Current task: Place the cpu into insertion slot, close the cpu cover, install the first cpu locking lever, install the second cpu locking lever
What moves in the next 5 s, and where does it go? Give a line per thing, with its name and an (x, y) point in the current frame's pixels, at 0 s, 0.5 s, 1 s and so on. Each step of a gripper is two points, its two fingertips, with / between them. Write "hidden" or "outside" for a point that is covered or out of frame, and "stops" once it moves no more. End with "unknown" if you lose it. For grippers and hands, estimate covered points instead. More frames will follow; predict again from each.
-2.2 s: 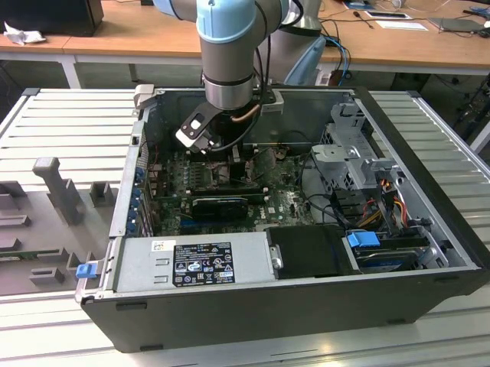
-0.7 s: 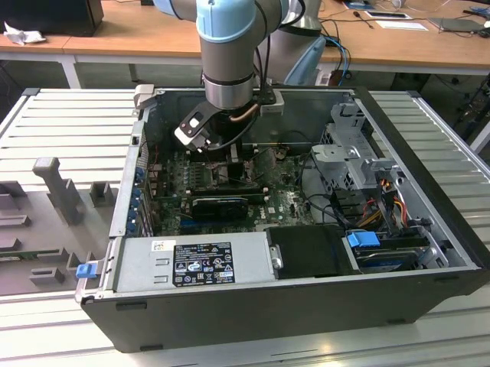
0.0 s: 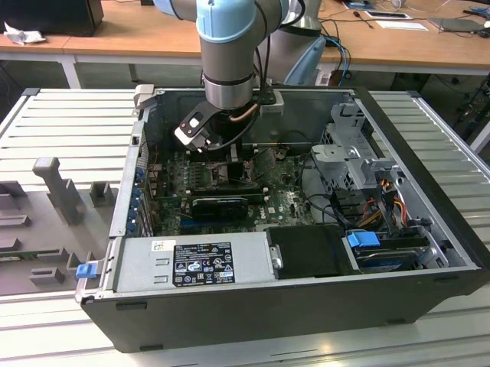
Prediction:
gripper: (234, 184)/(233, 168) (234, 184)/(232, 166) (234, 181)/(233, 164) (234, 175)/(233, 169) (234, 171)/(234, 170) (234, 169)/(234, 169) (235, 168)/(235, 168) (235, 164)/(235, 164) stops

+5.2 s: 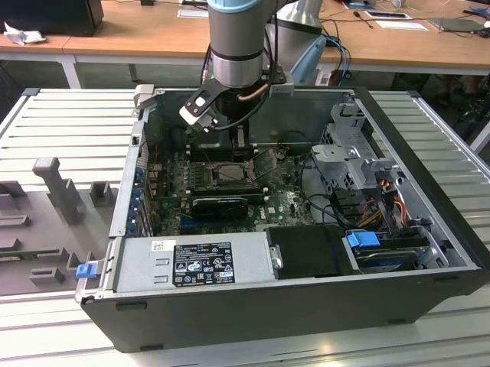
gripper: (239, 162)/(239, 162) (239, 161)/(239, 161) (242, 160)/(242, 160) (242, 158)/(242, 158) (243, 156)/(243, 156) (245, 156)/(245, 156) (246, 154)/(246, 154) (251, 153)/(251, 152) (264, 152)/(264, 152) (270, 152)/(270, 152) (274, 152)/(274, 152)

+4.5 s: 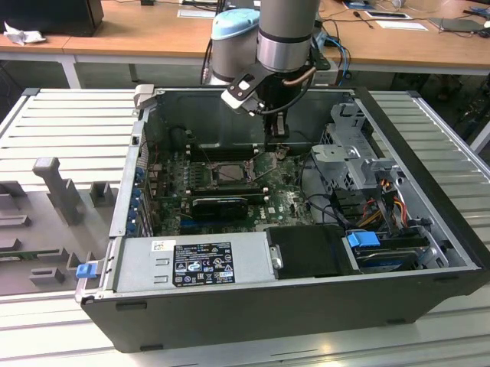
metal CPU socket cover: (263, 164) (263, 164) (263, 164) (263, 164) (263, 164) (263, 164) (263, 163) (262, 162) (259, 162) (257, 161) (252, 160)
gripper: (270, 152)/(270, 152) (274, 152)/(274, 152) (279, 152)/(279, 152) (286, 155)/(286, 155) (286, 159)/(286, 159) (282, 160)/(282, 159) (280, 158)/(280, 158) (279, 158)/(279, 157) (275, 158)/(275, 157) (273, 158)/(273, 158) (266, 158)/(266, 158)

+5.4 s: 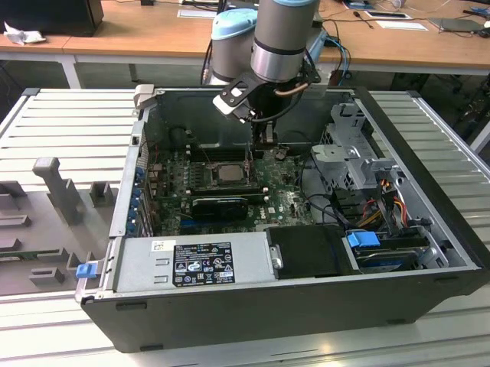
metal CPU socket cover: (247, 160) (237, 168) (230, 173) stops
gripper: (257, 158)/(257, 158) (255, 158)/(255, 158) (255, 158)/(255, 158) (254, 159)/(254, 158) (250, 159)/(250, 159) (242, 161)/(242, 161) (239, 165)/(239, 165) (234, 166)/(234, 165) (230, 166)/(230, 165) (231, 163)/(231, 162) (231, 152)/(231, 152)

